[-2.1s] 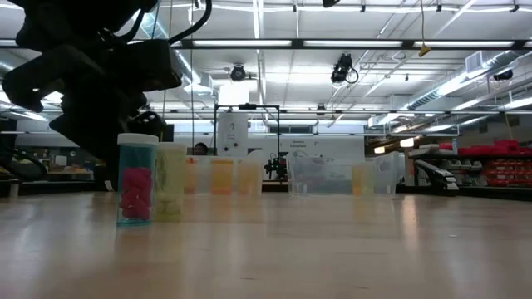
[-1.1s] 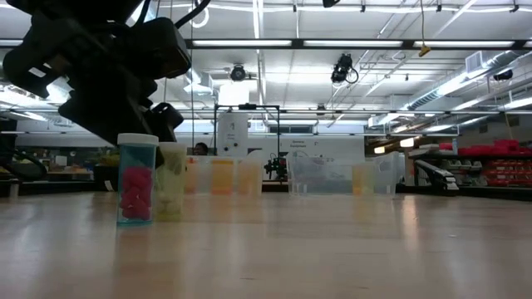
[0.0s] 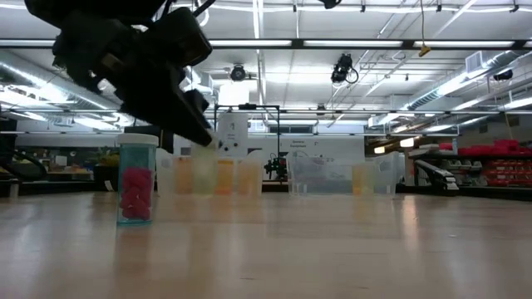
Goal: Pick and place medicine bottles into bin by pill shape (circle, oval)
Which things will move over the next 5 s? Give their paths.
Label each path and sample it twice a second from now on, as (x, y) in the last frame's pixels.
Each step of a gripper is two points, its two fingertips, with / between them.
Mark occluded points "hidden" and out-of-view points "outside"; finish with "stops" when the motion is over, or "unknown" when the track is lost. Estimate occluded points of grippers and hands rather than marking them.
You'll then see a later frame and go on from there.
yellow pill bottle: (205, 163) (265, 130) (303, 101) (325, 124) (324, 148) (319, 161) (317, 168) (316, 176) stops
yellow pill bottle: (366, 179) (366, 179) (366, 179) (366, 179) (366, 179) (366, 179) (364, 179) (361, 179) (355, 182) (348, 186) (343, 189)
robot's left gripper: (216, 147)/(207, 143) (267, 115)/(267, 114) (297, 86)/(301, 84) (329, 111)/(334, 111) (324, 141)/(330, 141) (318, 151)/(324, 151) (318, 153)/(323, 154) (318, 162)/(324, 163) (318, 164)/(323, 165) (317, 164)/(323, 166) (316, 159)/(323, 162)
robot's right gripper: outside outside/(299, 2) outside outside outside outside outside outside outside outside outside/(327, 3)

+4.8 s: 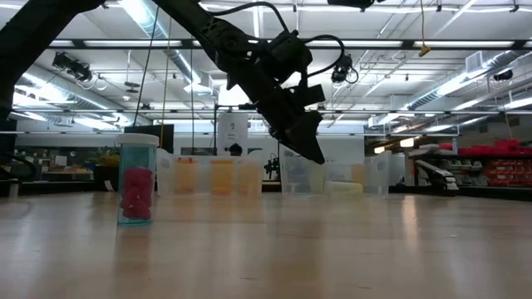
blue bottle with pink pills: (136, 179) (136, 179) (136, 179) (136, 179) (136, 179) (136, 179) (136, 179) (137, 179) (190, 165) (257, 147) (323, 129)
robot's left gripper: (315, 160)/(323, 163) (316, 149)/(323, 151) (293, 133)/(295, 133) (237, 114)/(234, 100) (192, 109)/(177, 91) (172, 140)/(156, 129) (151, 156)/(126, 151) (149, 171)/(131, 173) (195, 166)/(188, 166) (291, 149)/(295, 148) (321, 125)/(328, 122)

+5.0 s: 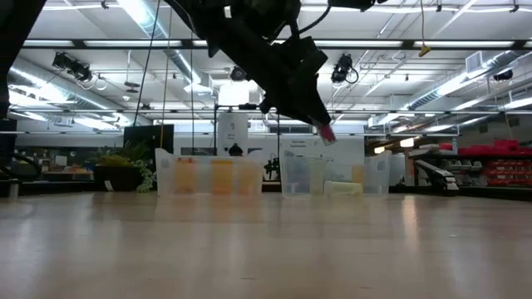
blue bottle with pink pills: (323, 129) (323, 126) (322, 123) (321, 120) (331, 107) (341, 94) (352, 81) stops
robot's left gripper: (321, 125)/(328, 122) (322, 108)/(329, 105) (324, 126)/(331, 124) (331, 114)/(336, 112) (341, 101)/(345, 99) (357, 79)/(361, 78) (360, 71)/(364, 69) (361, 70)/(365, 68) (361, 70)/(365, 67) (361, 70)/(365, 67) (354, 63)/(362, 59)
robot's right gripper: outside/(327, 4) outside/(327, 4) outside/(329, 8) (341, 71)/(340, 79) (362, 98)/(360, 105) (355, 101)/(354, 105) (352, 89)/(350, 93) (349, 83)/(348, 86) stops

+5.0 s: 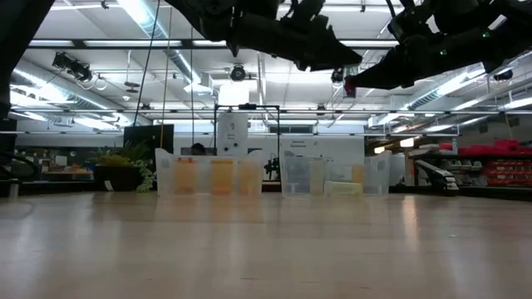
blue bottle with pink pills: (351, 81) (351, 68) (350, 54) (350, 40) (350, 39) (350, 41) (348, 43) (346, 46) (345, 48) stops
robot's left gripper: (354, 63)/(362, 59) (339, 72)/(344, 69) (332, 87)/(338, 84) (347, 66)/(353, 61) (349, 62)/(354, 59) (349, 62)/(352, 60) (348, 64)/(351, 62) (346, 67)/(349, 65) stops
robot's right gripper: (349, 83)/(348, 84) (350, 88)/(350, 89) (347, 61)/(345, 65) (348, 45)/(345, 49) (348, 45)/(345, 49) (348, 47)/(345, 50) (347, 50)/(344, 54) (345, 48)/(343, 54) (344, 42)/(342, 48) stops

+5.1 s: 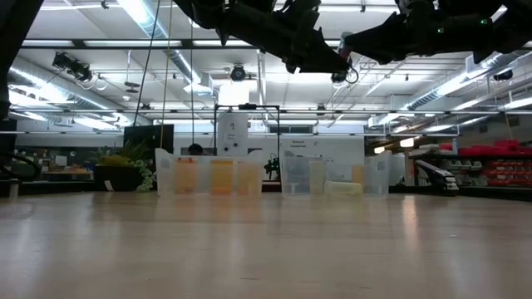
blue bottle with pink pills: (343, 50) (343, 50) (337, 69) (314, 87) (298, 108) (293, 131) (291, 139) (292, 141) (299, 149) (304, 155) (304, 160)
robot's left gripper: (343, 70)/(347, 67) (341, 73)/(347, 69) (308, 84)/(312, 81) (247, 143)/(244, 148) (220, 161)/(215, 167) (198, 125)/(194, 126) (187, 101)/(184, 99) (185, 85)/(181, 82) (176, 102)/(171, 101) (181, 94)/(176, 92) (182, 89)/(178, 87)
robot's right gripper: (344, 41)/(342, 45) (344, 41)/(342, 45) (341, 53)/(340, 57) (317, 77)/(319, 79) (279, 94)/(282, 96) (282, 128)/(286, 130) (286, 130)/(290, 132) (288, 132)/(292, 133) (296, 142)/(299, 144) (300, 148)/(303, 149) (288, 161)/(292, 161)

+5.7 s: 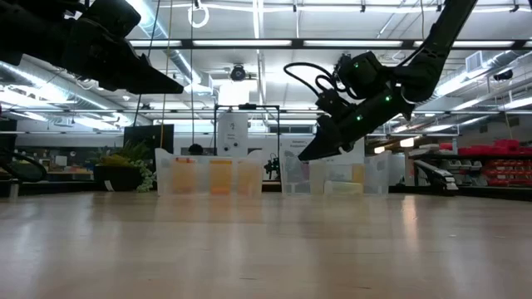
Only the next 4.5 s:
blue bottle with pink pills: (304, 166) (311, 171) (316, 169) (325, 168) (325, 171) (325, 171) (328, 172) (338, 173) (349, 175) (343, 178)
robot's right gripper: (299, 158)/(303, 158) (303, 164)/(307, 164) (306, 166)/(310, 166) (311, 172)/(315, 172) (310, 172)/(313, 172) (311, 173)/(315, 173) (313, 177)/(318, 177) (325, 161)/(330, 162) (345, 167)/(346, 168) (342, 169)/(340, 170)

